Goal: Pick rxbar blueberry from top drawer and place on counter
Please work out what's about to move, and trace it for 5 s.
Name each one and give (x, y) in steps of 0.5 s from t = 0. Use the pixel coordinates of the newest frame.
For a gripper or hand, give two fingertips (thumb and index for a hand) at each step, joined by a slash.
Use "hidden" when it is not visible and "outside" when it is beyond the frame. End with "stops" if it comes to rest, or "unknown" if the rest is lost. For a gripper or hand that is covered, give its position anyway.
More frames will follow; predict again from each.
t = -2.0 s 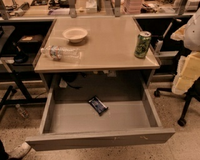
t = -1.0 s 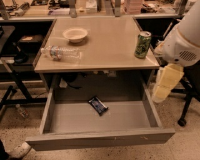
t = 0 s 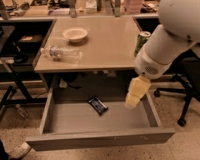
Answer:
robot gripper with yellow fingers: (129, 107)/(136, 66) (109, 107)/(119, 73) (103, 106)/(114, 75) (98, 107)/(110, 79) (88, 112)/(100, 85) (89, 115)/(100, 89) (89, 116)/(101, 93) (88, 118)/(100, 94) (87, 119)/(99, 96) stops
human hand: outside outside outside outside outside (6, 99)/(1, 101) outside outside (0, 94)/(0, 102) (2, 92)/(0, 98) (4, 92)/(1, 95)

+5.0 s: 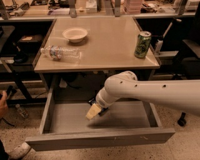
dark blue rxbar blueberry: (98, 106) (98, 106) (98, 106) (98, 106) (98, 106) (97, 105) (97, 105) (99, 104) (101, 101) (105, 96) (110, 87)
robot gripper with yellow fingers: (88, 119)/(100, 96) (89, 119)/(100, 97) (90, 120)/(101, 98) (91, 118)/(100, 99) (93, 114)/(99, 102) (95, 111)/(98, 105) (95, 111)/(97, 105) (96, 109)/(99, 104) (98, 106)/(101, 101) (101, 101)/(104, 96) (106, 93)/(109, 88)
human hand: (4, 92)/(1, 95) (5, 93)/(1, 96) (7, 95)/(1, 96) (4, 98)/(0, 98) (2, 98)/(0, 100) (1, 99)/(0, 102) outside outside outside outside outside

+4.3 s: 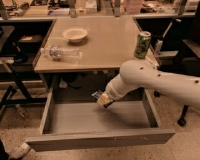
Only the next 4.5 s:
dark blue rxbar blueberry: (103, 99) (108, 90) (113, 82) (116, 73) (114, 65) (112, 60) (110, 56) (109, 53) (109, 53) (110, 56)
robot gripper with yellow fingers: (99, 104)/(102, 98) (104, 96)/(107, 90) (109, 88)/(112, 82) (112, 80)/(115, 74) (111, 71)/(114, 65) (108, 66)/(111, 60) (106, 62)/(109, 56) (106, 58)/(109, 53) (106, 58)/(108, 52) (105, 59)/(110, 50)

